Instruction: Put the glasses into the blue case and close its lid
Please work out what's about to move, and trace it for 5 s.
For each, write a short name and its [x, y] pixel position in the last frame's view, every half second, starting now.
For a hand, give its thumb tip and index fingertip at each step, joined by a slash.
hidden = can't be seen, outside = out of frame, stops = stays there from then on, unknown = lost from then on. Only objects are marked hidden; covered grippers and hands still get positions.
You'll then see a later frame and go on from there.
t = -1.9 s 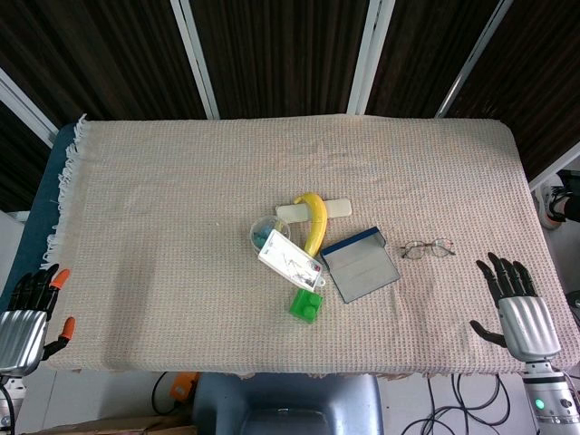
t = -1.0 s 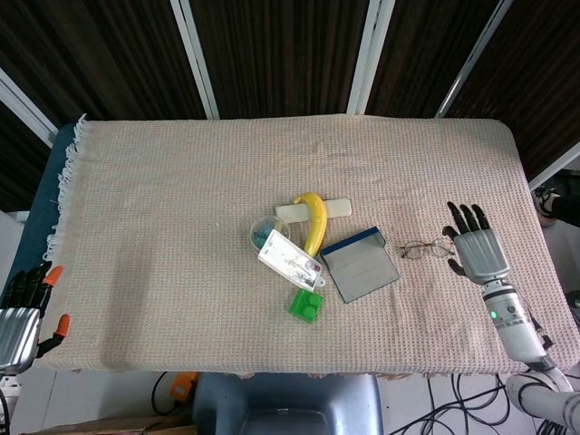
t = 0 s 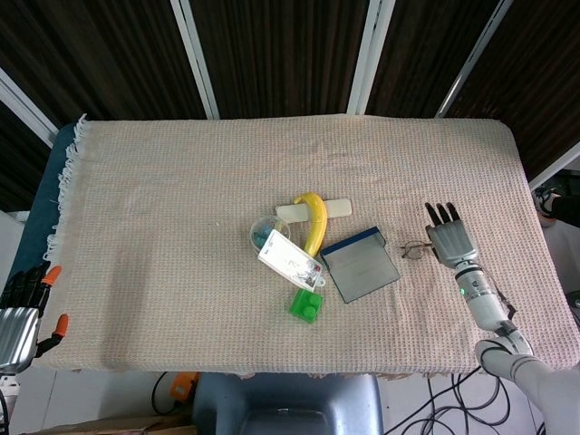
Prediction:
wire-frame glasses: [428, 249] [427, 249] [427, 250] [405, 256] [371, 260] [353, 259] stops
right robot hand: [433, 249]/[428, 232] [430, 250]/[425, 237] [428, 250]/[424, 237] [407, 256]/[401, 242] [372, 260]/[367, 246] [354, 259]/[349, 247] [352, 256]/[346, 243] [354, 261]/[346, 243] [372, 282]/[359, 258] [378, 290]/[364, 268] [374, 289]/[363, 269]

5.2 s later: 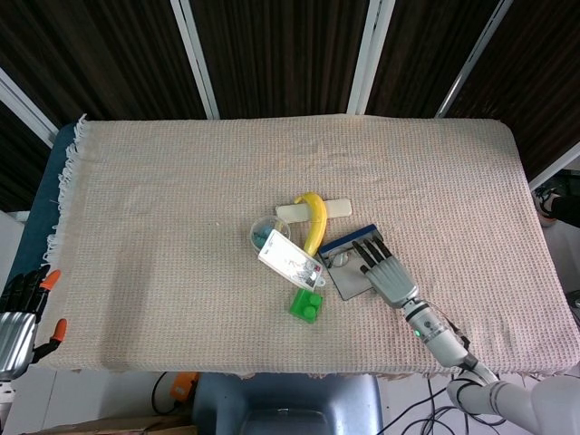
wire-frame glasses: [350, 255] [346, 250] [345, 248] [344, 248] [350, 266] [356, 285] [355, 283] hidden hidden hidden hidden
blue glasses case: [358, 262] [352, 254] [349, 249] [348, 249] [353, 266] [357, 284] [355, 281] [351, 279] [348, 274] stops
right robot hand: [372, 288]/[362, 268] [369, 276]/[359, 261] [364, 268]/[355, 253] [362, 267]/[353, 254] [367, 284]/[357, 270] [373, 300]/[363, 282] [370, 291]/[361, 267] [366, 282]/[354, 255] [362, 276]/[350, 248] [359, 271]/[346, 242] [360, 269]/[342, 236]

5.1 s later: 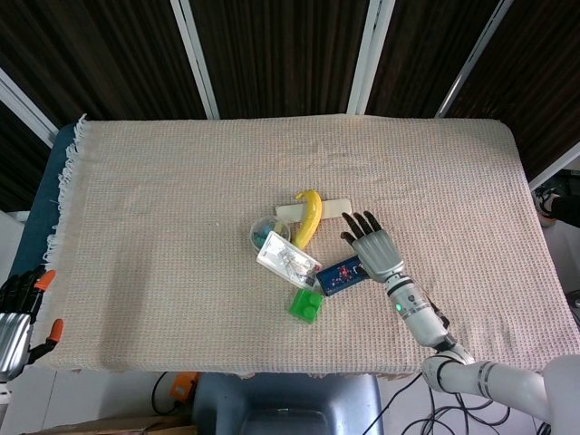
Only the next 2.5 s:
right robot hand: [361, 268]/[342, 235] [364, 287]/[340, 249] [360, 289]/[338, 255] [358, 285]/[336, 250] [360, 284]/[336, 241] [428, 313]/[418, 263]

